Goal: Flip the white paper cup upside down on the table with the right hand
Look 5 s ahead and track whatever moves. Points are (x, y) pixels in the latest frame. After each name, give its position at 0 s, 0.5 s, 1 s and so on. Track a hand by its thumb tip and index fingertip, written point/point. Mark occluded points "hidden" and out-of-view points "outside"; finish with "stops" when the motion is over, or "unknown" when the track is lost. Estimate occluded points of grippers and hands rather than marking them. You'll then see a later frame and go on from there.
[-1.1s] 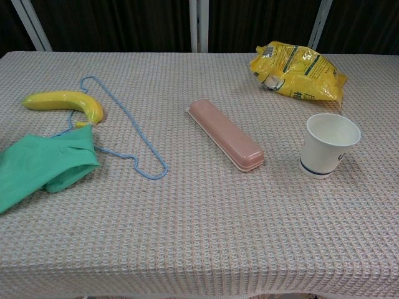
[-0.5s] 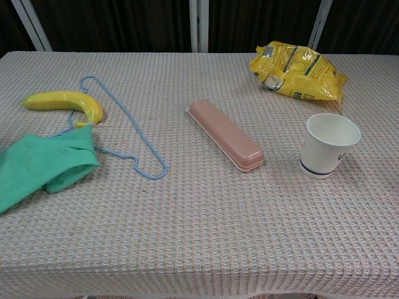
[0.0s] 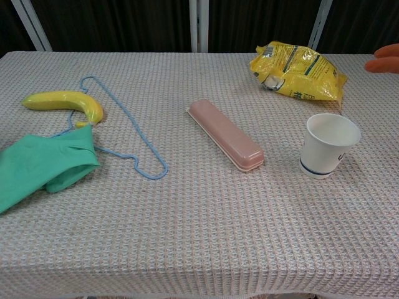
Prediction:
white paper cup: (326, 146) (326, 146) (325, 146) (324, 133) (324, 122) (331, 123) (326, 118) (326, 120) (322, 118) (312, 118) (321, 131)
right robot hand: (398, 125)/(365, 66) (345, 166)/(269, 110) (338, 163)/(291, 130) (329, 151)/(305, 123) (322, 137)/(314, 105) (345, 140)/(320, 74) (345, 139)/(301, 78) (317, 142)/(285, 101) (309, 137)/(293, 107) (301, 124)/(292, 92) (318, 126)/(307, 98)

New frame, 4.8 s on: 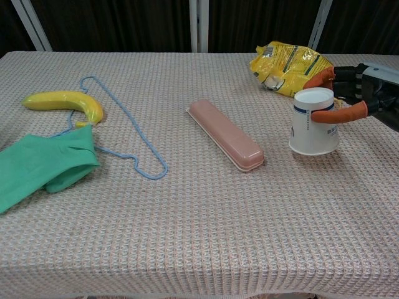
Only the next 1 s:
white paper cup: (314, 122) (331, 145) (336, 146)
right robot hand: (311, 116)/(303, 90) (329, 141)/(314, 110) outside

